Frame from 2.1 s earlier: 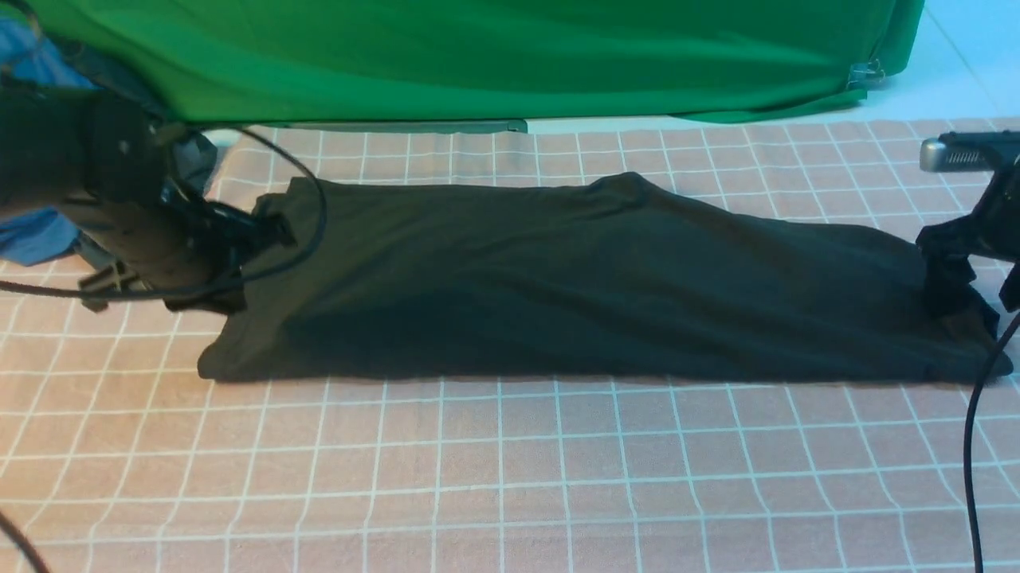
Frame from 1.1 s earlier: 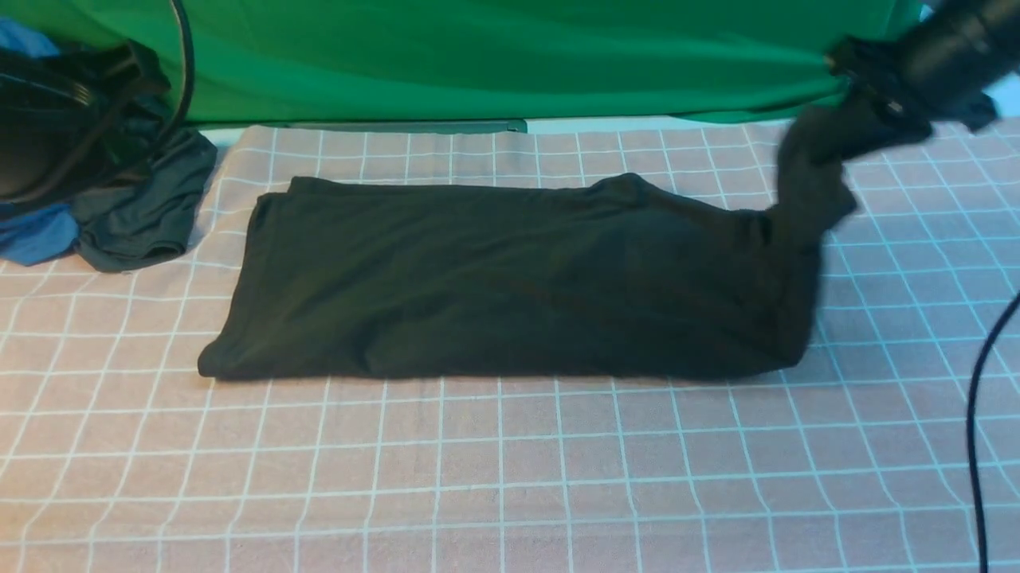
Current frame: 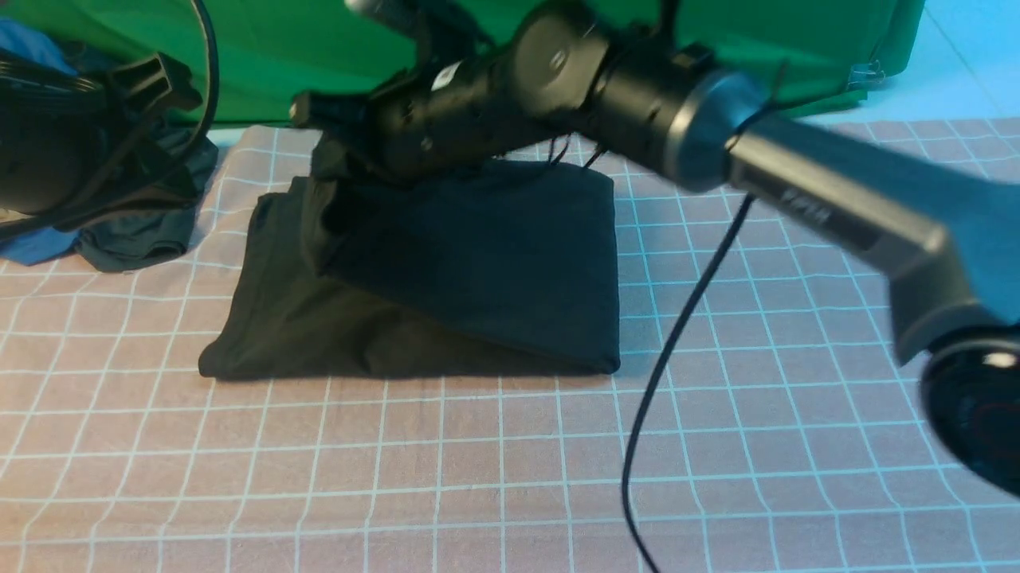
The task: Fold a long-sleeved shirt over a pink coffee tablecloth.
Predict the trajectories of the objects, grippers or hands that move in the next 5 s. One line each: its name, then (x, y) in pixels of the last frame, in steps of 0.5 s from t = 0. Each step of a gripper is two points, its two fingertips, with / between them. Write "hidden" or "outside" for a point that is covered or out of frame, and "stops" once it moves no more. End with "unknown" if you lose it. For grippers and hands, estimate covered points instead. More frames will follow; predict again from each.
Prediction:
robot's left gripper: (172, 184)/(174, 183) (172, 184)/(174, 183) (180, 192)/(182, 191) (262, 269)/(264, 268) (249, 332)/(251, 331) (184, 313)/(191, 309) (192, 370)/(268, 333) (244, 351)/(254, 347) (225, 341)/(235, 337) stops
robot's right gripper: (312, 150)/(324, 154) (277, 218)/(304, 225) (336, 143)/(378, 144) (678, 21)/(682, 20) (731, 40)/(735, 38) (736, 30)/(741, 28) (729, 32)/(735, 31) (772, 38)/(780, 35) (739, 172)/(764, 168) (586, 322)/(633, 314) (562, 352)/(575, 348)

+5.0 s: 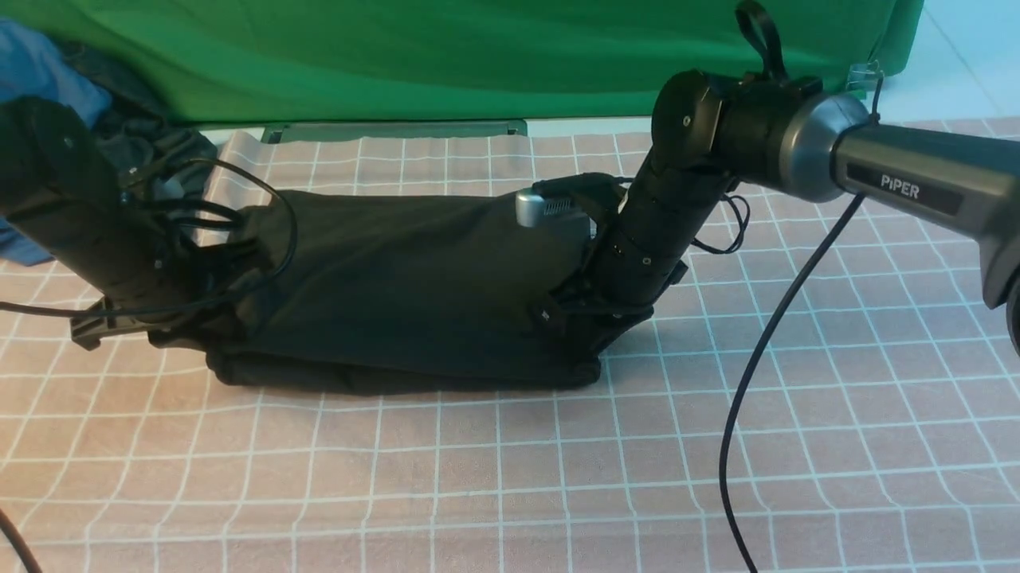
dark long-sleeved shirt: (418, 288) (456, 353) (478, 409) (446, 430) stops
robot's left gripper: (226, 342)/(236, 338) (248, 336)/(258, 331) (244, 495)/(255, 488) (176, 530)/(233, 506) (237, 381)/(249, 374) (260, 450)/(262, 449) (231, 374)/(232, 373) (48, 348)/(50, 347) outside outside (4, 400)/(7, 399)
robot's right gripper: (562, 352)/(575, 348) (650, 325)/(659, 321) (713, 461)/(722, 457) (759, 471)/(786, 455) (802, 364)/(824, 350) (878, 298)/(904, 282) outside outside outside stops

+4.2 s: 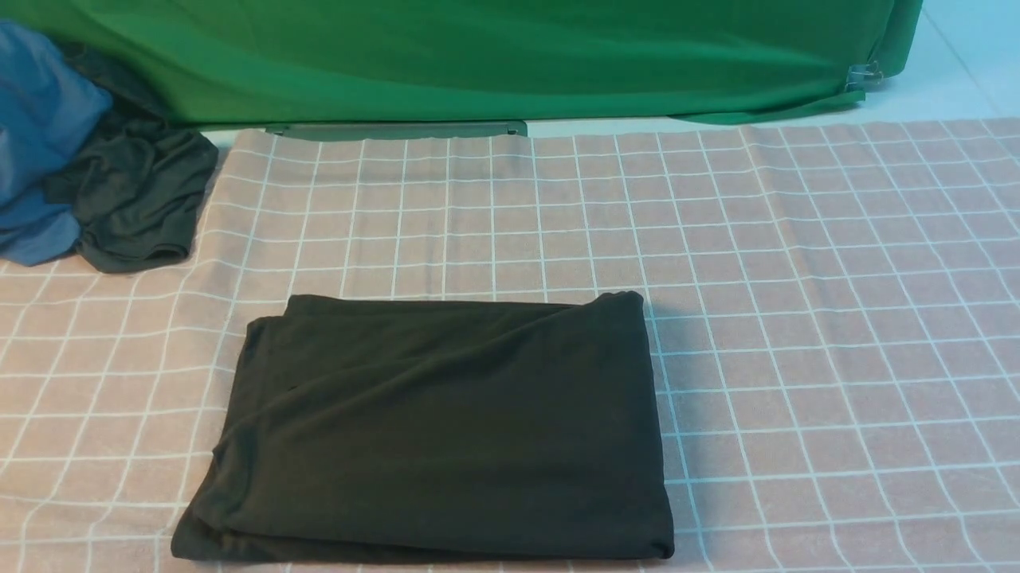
robot's left gripper: outside outside (49, 459)/(51, 458) (57, 497)/(59, 496) stops

